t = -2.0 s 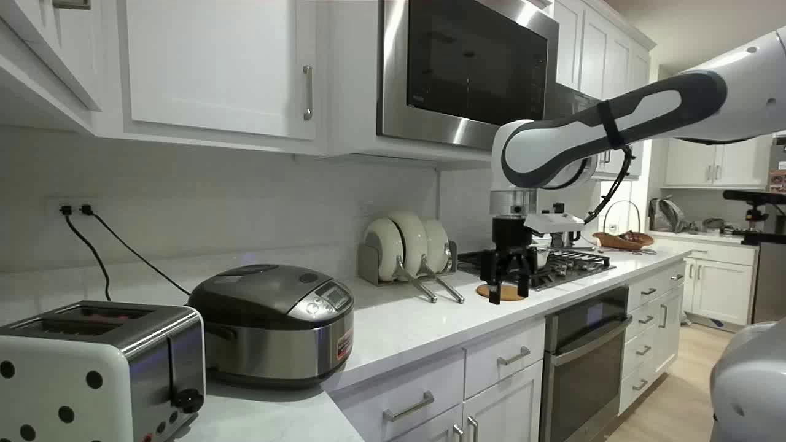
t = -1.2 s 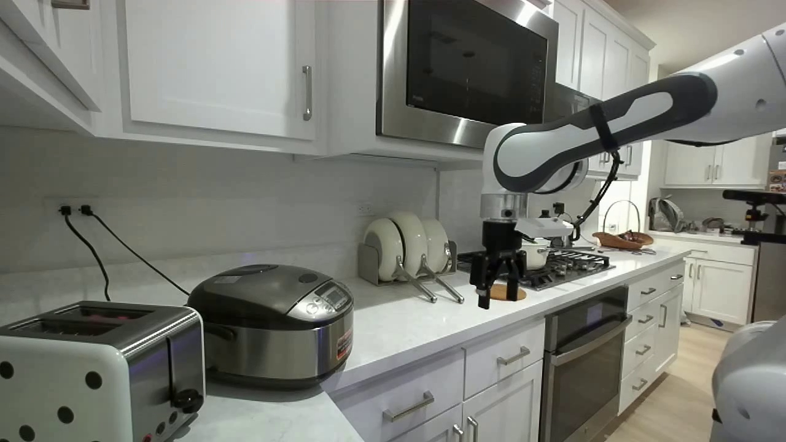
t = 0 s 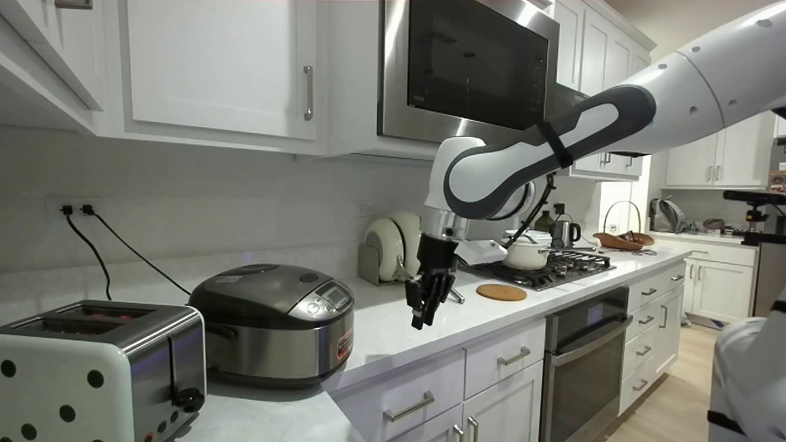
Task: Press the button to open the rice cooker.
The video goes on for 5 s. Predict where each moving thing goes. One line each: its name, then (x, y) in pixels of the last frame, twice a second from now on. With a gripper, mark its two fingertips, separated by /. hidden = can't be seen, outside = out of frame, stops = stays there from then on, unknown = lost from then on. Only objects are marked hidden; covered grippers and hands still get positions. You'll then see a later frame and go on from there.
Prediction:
gripper: (426, 323)/(416, 327) (393, 305)/(393, 306) (348, 293)/(347, 294) (325, 282)/(325, 282) (323, 268)/(323, 268) (318, 267)/(317, 267) (310, 269)/(309, 269) stops

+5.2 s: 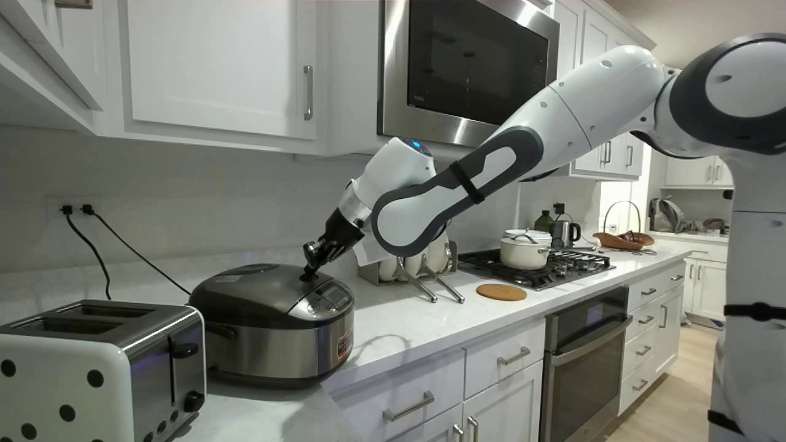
black rice cooker lid: (259, 290) (259, 290) (259, 290) (259, 290) (259, 290) (259, 287) (258, 280) (249, 266) (235, 250) (224, 237) (224, 237)
gripper: (309, 271)/(309, 271) (308, 271)/(308, 271) (308, 271)/(308, 271) (308, 271)/(308, 271) (308, 271)/(307, 271) (309, 268)/(308, 269) (307, 257)/(307, 257) (306, 233)/(305, 233) (316, 208)/(315, 208) (352, 198)/(351, 198) (401, 194)/(401, 194)

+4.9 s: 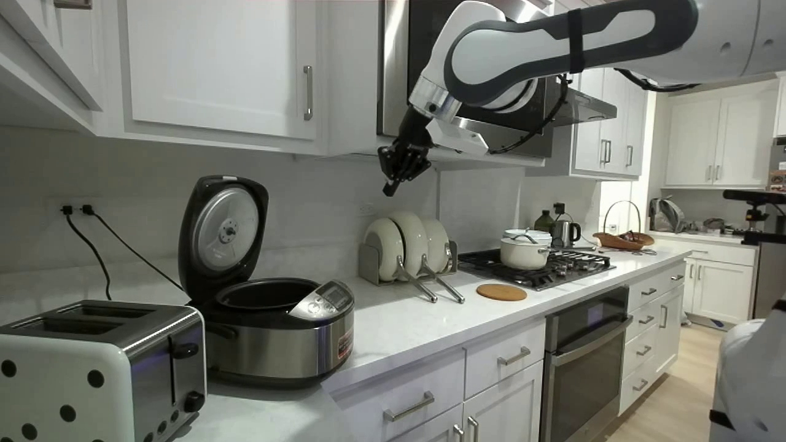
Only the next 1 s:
gripper: (386, 193)/(386, 193) (434, 196)/(434, 196) (469, 202)/(468, 202)

